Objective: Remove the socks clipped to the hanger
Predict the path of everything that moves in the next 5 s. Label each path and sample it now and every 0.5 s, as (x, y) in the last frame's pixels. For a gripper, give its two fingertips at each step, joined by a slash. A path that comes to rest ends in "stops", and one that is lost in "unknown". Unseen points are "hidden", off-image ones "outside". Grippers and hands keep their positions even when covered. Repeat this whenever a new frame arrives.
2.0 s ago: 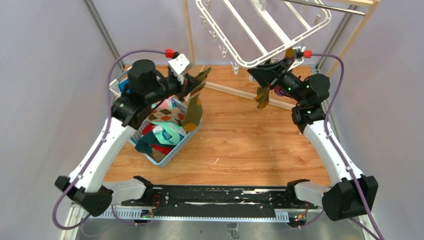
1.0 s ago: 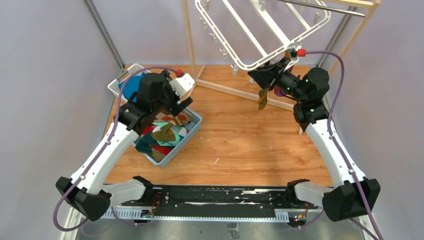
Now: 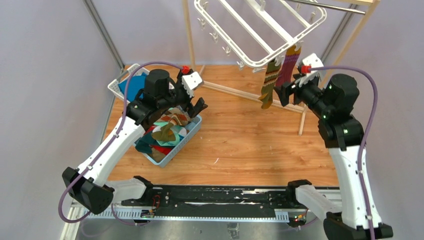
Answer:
olive striped sock: (269, 84) (267, 86) (264, 88) (251, 89) (249, 89) (247, 88) (243, 85) (245, 93) (249, 100) (250, 99) (250, 95)
purple sock with orange cuff: (287, 70) (284, 72) (283, 74) (275, 82) (274, 81) (268, 81) (259, 81) (264, 84) (269, 86) (272, 85) (273, 84)
white clip hanger: (259, 22) (260, 22) (260, 21) (260, 16) (265, 15) stops
robot's left gripper: (197, 86)/(208, 105) (199, 86)/(210, 105) (221, 89)/(231, 108) (237, 78)/(248, 95) (252, 75)/(261, 87) (249, 79)/(250, 79) (248, 77)/(248, 77) (247, 82)/(247, 83) (253, 88)/(253, 88) stops
robot's right gripper: (274, 86)/(292, 75) (268, 62)/(282, 54) (264, 60)/(270, 56) (245, 71)/(256, 63) (244, 70)/(255, 63) (245, 73)/(257, 65) (244, 78)/(251, 67) (244, 76)/(249, 67) (244, 74)/(248, 69) (244, 66)/(249, 61) (248, 59)/(251, 55)

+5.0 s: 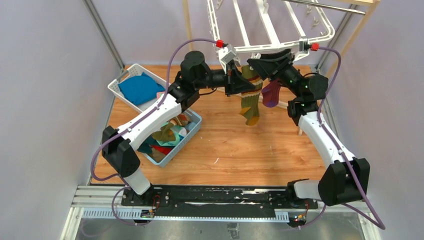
olive striped sock: (250, 95) (250, 95) (250, 95) (249, 95) (249, 95) (250, 95) (250, 95) (248, 95) (227, 98) (176, 120) (168, 129)
purple sock with orange cuff: (274, 84) (278, 88) (275, 86) (274, 86) (270, 85) (270, 81) (270, 84) (270, 83) (280, 90) (282, 76) (280, 77)
robot's left gripper: (256, 86)/(256, 86) (256, 86)/(256, 86) (255, 85)/(255, 86) (254, 86)/(254, 86) (254, 87)/(254, 87) (255, 87)/(255, 87) (255, 86)/(255, 87) (255, 86)/(255, 86) (239, 91)/(239, 91) (179, 91)/(179, 91) (161, 124)/(165, 130)
robot's right gripper: (249, 58)/(252, 54) (253, 56)/(255, 53) (255, 54)/(255, 54) (255, 61)/(259, 58) (251, 64)/(255, 61) (247, 62)/(249, 59) (249, 60)/(250, 57) (250, 58)/(251, 57) (253, 58)/(255, 56) (248, 96)/(256, 86) (272, 101)/(291, 91)

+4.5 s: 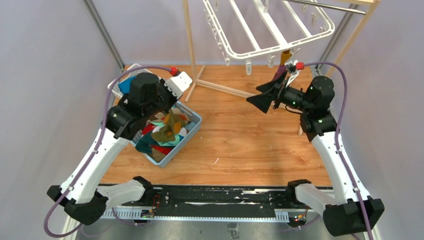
olive striped sock: (171, 123) (168, 129) (166, 134) stops
purple sock with orange cuff: (282, 74) (280, 77) (280, 77) (280, 81) (257, 77) (251, 81) (260, 87) (265, 91) (256, 84) (251, 81) (247, 79)
white clip hanger: (266, 17) (265, 18) (264, 19) (260, 18) (263, 17) (267, 13) (266, 13) (264, 13) (263, 13) (261, 13) (259, 12)
robot's left gripper: (177, 92)/(177, 93) (160, 122)/(165, 129) (167, 87)/(183, 103) (193, 86)/(204, 102) (220, 88)/(229, 102) (235, 78)/(244, 97) (246, 71)/(253, 83) (253, 73)/(258, 86) (245, 76)/(253, 87) (241, 77)/(249, 91) (240, 72)/(248, 88)
robot's right gripper: (248, 98)/(256, 88) (274, 100)/(293, 90) (277, 81)/(298, 72) (270, 67)/(283, 59) (257, 72)/(264, 64) (247, 79)/(252, 73) (244, 74)/(249, 70) (244, 73)/(246, 70) (267, 81)/(285, 71) (257, 69)/(268, 61) (253, 61)/(255, 59)

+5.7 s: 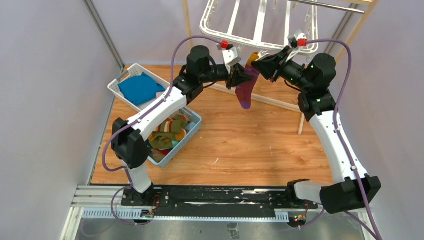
purple sock with orange cuff: (248, 82) (248, 87) (248, 88) stops
robot's right gripper: (253, 62)/(255, 60) (251, 70)/(259, 63) (255, 61)/(264, 54) (256, 59)/(264, 54) (257, 61)/(265, 57) (262, 52)/(268, 49) (266, 50)/(268, 49) (266, 53)/(270, 51) (263, 56)/(271, 51) (259, 60)/(265, 55) (260, 67)/(269, 60)

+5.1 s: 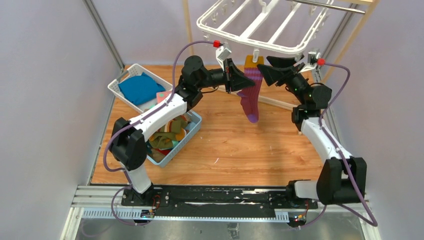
purple sock with orange cuff: (251, 89) (249, 91) (246, 93) (246, 92) (245, 91) (245, 90) (245, 89) (243, 88) (242, 90) stops
white clip hanger: (267, 12) (264, 15) (265, 15) (260, 13) (258, 11) (255, 9) (253, 7) (250, 7) stops
robot's left gripper: (255, 82)/(255, 82) (255, 82)/(255, 82) (251, 87)/(251, 87) (250, 86)/(251, 87) (250, 86)/(250, 87) (250, 86)/(250, 86) (250, 85)/(250, 86) (249, 85)/(249, 85) (248, 85)/(248, 86) (248, 87)/(248, 87) (247, 89)/(247, 89)
robot's right gripper: (259, 64)/(267, 56) (251, 65)/(256, 54) (247, 77)/(254, 67) (244, 67)/(250, 58) (243, 57)/(248, 51) (241, 53)/(244, 49) (242, 48)/(244, 44) (243, 49)/(246, 46) (244, 66)/(250, 59) (241, 63)/(247, 53) (239, 54)/(244, 45)

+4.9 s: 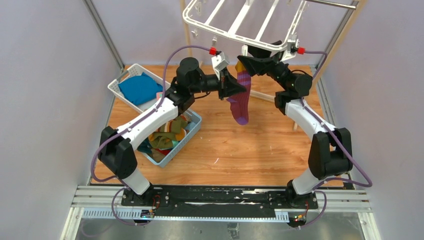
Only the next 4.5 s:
robot's right gripper: (239, 55)/(244, 45) (242, 48)/(244, 44) (246, 44)/(247, 41) (246, 43)/(247, 42) (249, 45)/(253, 39) (243, 53)/(247, 47) (239, 52)/(241, 46) (238, 54)/(241, 50) (243, 67)/(247, 62) (242, 75)/(245, 70)

